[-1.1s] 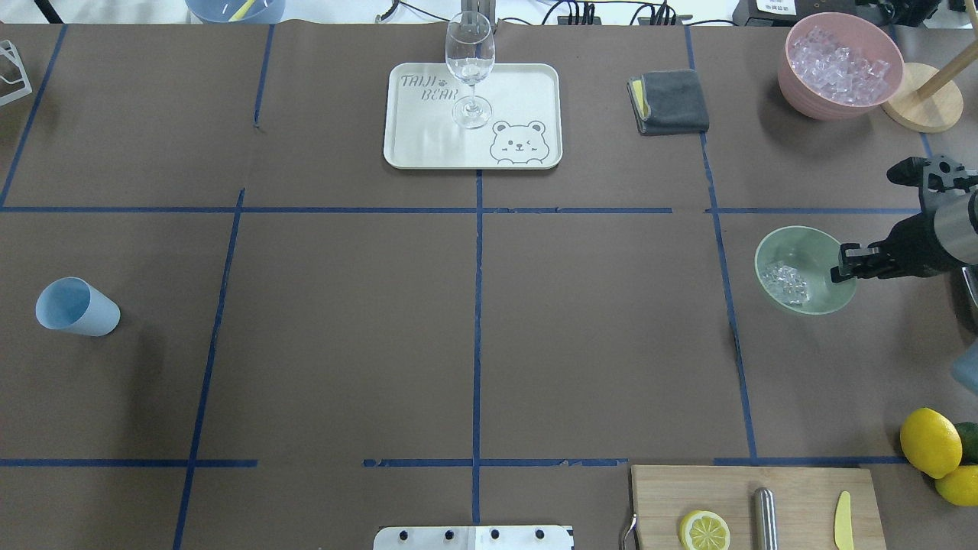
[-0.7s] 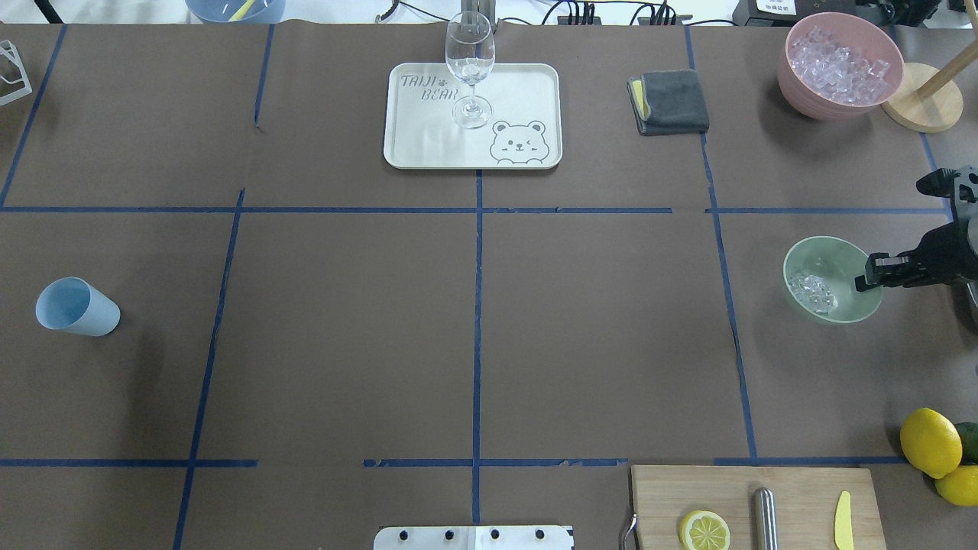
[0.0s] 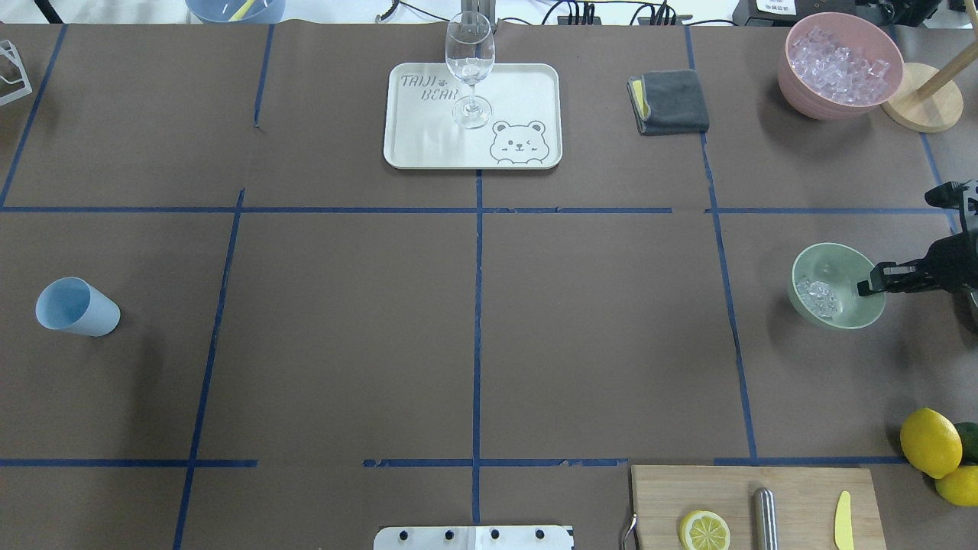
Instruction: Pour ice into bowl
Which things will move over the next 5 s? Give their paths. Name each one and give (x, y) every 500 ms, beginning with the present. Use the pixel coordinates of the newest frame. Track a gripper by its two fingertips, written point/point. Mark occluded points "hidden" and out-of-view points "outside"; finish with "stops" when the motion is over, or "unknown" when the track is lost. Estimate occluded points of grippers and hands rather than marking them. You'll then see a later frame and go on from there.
robot's right gripper: (859, 290)/(861, 290) (852, 294)/(854, 295) (839, 300)/(859, 300) (863, 277)/(905, 282) (941, 259)/outside outside outside outside outside outside outside

